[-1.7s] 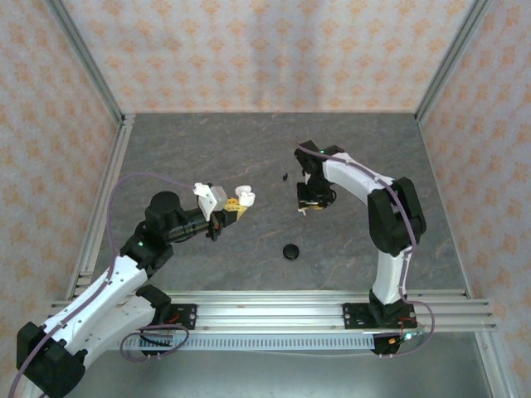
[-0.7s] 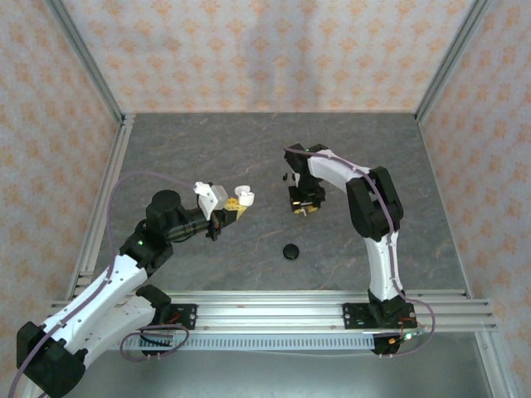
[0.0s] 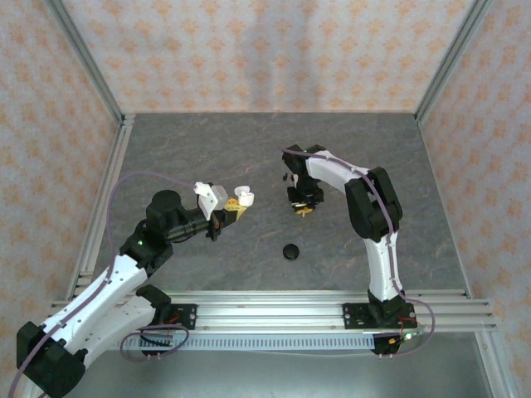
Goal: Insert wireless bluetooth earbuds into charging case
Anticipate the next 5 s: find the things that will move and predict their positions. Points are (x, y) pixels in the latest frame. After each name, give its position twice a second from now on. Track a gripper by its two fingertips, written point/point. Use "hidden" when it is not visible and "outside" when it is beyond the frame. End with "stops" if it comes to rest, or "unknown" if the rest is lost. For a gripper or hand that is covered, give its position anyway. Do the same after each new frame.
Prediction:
white charging case: (244, 196) (244, 194) (244, 190) (244, 181) (245, 180) (246, 181) stops
white earbud: (303, 212) hidden hidden (263, 161) (255, 167) (253, 169) stops
robot's left gripper: (243, 205)/(243, 205) (243, 205)/(243, 205) (243, 200)/(243, 200) (244, 190)/(244, 190) (245, 189)/(245, 189) (247, 191)/(247, 191) (249, 194)/(249, 194) (250, 194)/(250, 194) (250, 194)/(250, 194) (251, 193)/(253, 196) (252, 190)/(256, 197)
robot's right gripper: (300, 213)/(303, 212) (298, 207)/(301, 206) (282, 168)/(284, 168) (261, 165)/(263, 163) (253, 172)/(255, 170) (252, 172)/(254, 170) (249, 175)/(251, 173) stops

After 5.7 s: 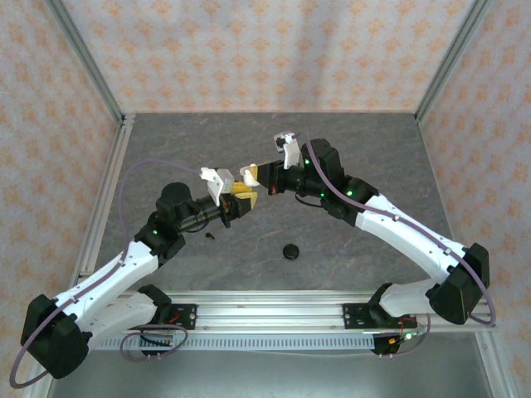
white charging case: (251, 176) (251, 174) (251, 174) (251, 175) (251, 186) (253, 198) (256, 208) (259, 219) (257, 221) (255, 222) (253, 223)
white earbud: (252, 168) (252, 168) (252, 168) (253, 169) (254, 181) (254, 191) hidden hidden hidden hidden hidden
robot's left gripper: (252, 185)/(257, 192) (252, 184)/(258, 191) (252, 183)/(258, 190) (252, 184)/(256, 188) (251, 194)/(255, 198) (254, 207)/(258, 210) (259, 217)/(263, 220) (259, 225)/(264, 228) (255, 222)/(265, 228) (252, 205)/(264, 210) (244, 208)/(256, 212)
robot's right gripper: (252, 172)/(253, 172) (253, 172)/(254, 172) (253, 173)/(254, 172) (254, 173)/(254, 173) (253, 183)/(254, 183) (256, 197)/(257, 197) (262, 207)/(262, 207) (261, 215)/(261, 215) (262, 214)/(262, 214) (259, 218)/(259, 218) (258, 219)/(258, 219)

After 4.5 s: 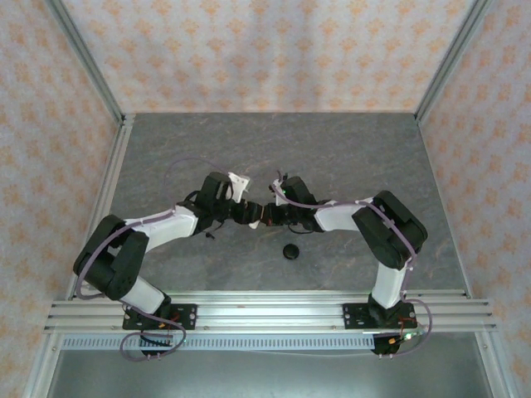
white charging case: (255, 222) (253, 223) (252, 223) (252, 223) (253, 223) (255, 219) (257, 199) (250, 185) (249, 183) (251, 183) (253, 183)
white earbud: hidden hidden hidden hidden hidden hidden (258, 198) (252, 183) stops
robot's left gripper: (252, 205)/(264, 210) (244, 208)/(256, 212) (246, 218)/(256, 222) (250, 220)/(257, 222) (252, 221)/(256, 222) (255, 222)/(257, 223) (256, 200)/(258, 202) (248, 188)/(250, 190) (245, 185)/(248, 188) (247, 186)/(249, 189) (252, 185)/(254, 188)
robot's right gripper: (259, 218)/(259, 218) (258, 219)/(258, 219) (258, 219)/(258, 219) (258, 220)/(258, 220) (258, 219)/(258, 219) (261, 221)/(261, 221) (263, 200)/(264, 200) (256, 197)/(259, 194) (265, 179)/(270, 176) (260, 181)/(262, 180) (259, 180)/(260, 179)

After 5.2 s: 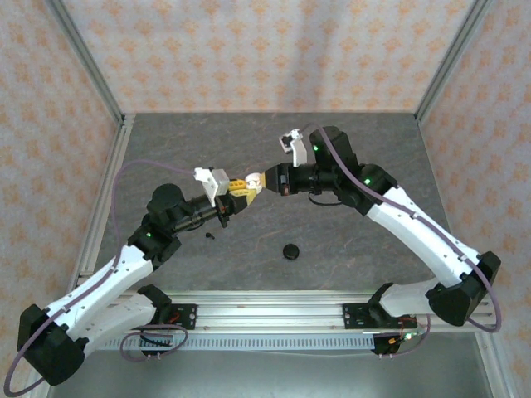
white charging case: (254, 182) (258, 182) (263, 184) (266, 186) (261, 183) (256, 180) (244, 190) (232, 190) stops
robot's left gripper: (252, 185)/(254, 188) (255, 184)/(257, 187) (260, 185)/(261, 188) (266, 184)/(267, 187) (266, 174)/(268, 177) (256, 180)/(259, 181) (244, 189)/(248, 190) (228, 178)/(241, 182) (220, 191)/(233, 194) stops
robot's right gripper: (261, 181)/(262, 180) (264, 165)/(269, 163) (259, 174)/(262, 173) (263, 178)/(267, 174) (271, 180)/(279, 173) (297, 192)/(316, 191) (292, 235)/(312, 234) (285, 240)/(306, 238) (283, 248)/(303, 244) (280, 255)/(300, 250) (284, 254)/(296, 251)

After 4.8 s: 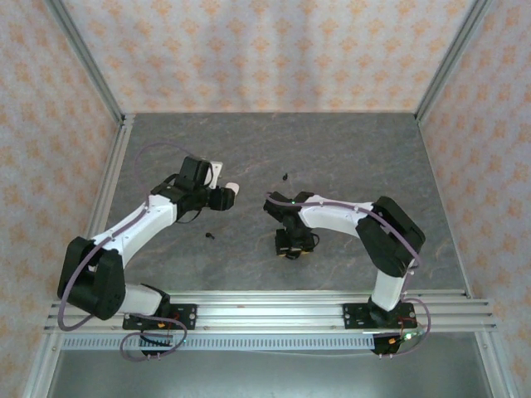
round black charging case: (292, 252) (282, 235) hidden hidden hidden (268, 173) (268, 171) (268, 168) (267, 169) (271, 184) (272, 185)
robot's left gripper: (218, 194)/(232, 197) (220, 186)/(233, 190) (253, 194)/(265, 204) (270, 189)/(280, 200) (281, 186)/(282, 188) (272, 181)/(273, 182) (271, 177)/(272, 178) (271, 173)/(272, 175) (269, 172)/(274, 178) (255, 175)/(262, 185) (269, 181)/(273, 188)
robot's right gripper: (284, 255)/(299, 252) (276, 238)/(288, 237) (272, 187)/(283, 188) (269, 185)/(280, 187) (270, 183)/(282, 185) (294, 165)/(309, 166) (277, 164)/(282, 163) (270, 165)/(272, 163) (269, 167)/(269, 166) (272, 180)/(273, 179) (274, 180)/(275, 179)

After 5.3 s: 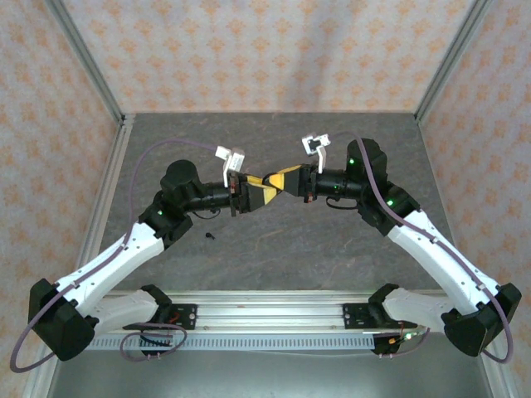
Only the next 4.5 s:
round black charging case: (272, 184) (265, 188) (258, 191) (233, 195) (208, 205) (197, 211) (191, 212) (189, 214) (192, 216) (200, 213)
black earbud: (210, 235) (210, 235) (210, 235) (210, 235) (210, 235) (210, 235) (210, 235) (210, 235) (213, 235) (231, 235)
robot's left gripper: (274, 185)/(276, 190) (273, 188)/(273, 189) (260, 196)/(261, 197) (232, 202)/(233, 204) (204, 214)/(205, 216) (195, 217)/(196, 218) (191, 217)/(192, 218) (189, 221)/(190, 222) (192, 223)/(194, 224) (198, 221)/(200, 222)
robot's right gripper: (274, 179)/(275, 178) (273, 181)/(275, 176) (268, 181)/(273, 175) (277, 172)/(285, 170) (232, 200)/(239, 198) (204, 229)/(211, 224) (205, 235)/(213, 228) (205, 238)/(213, 231) (209, 236)/(213, 232) (224, 238)/(225, 236)

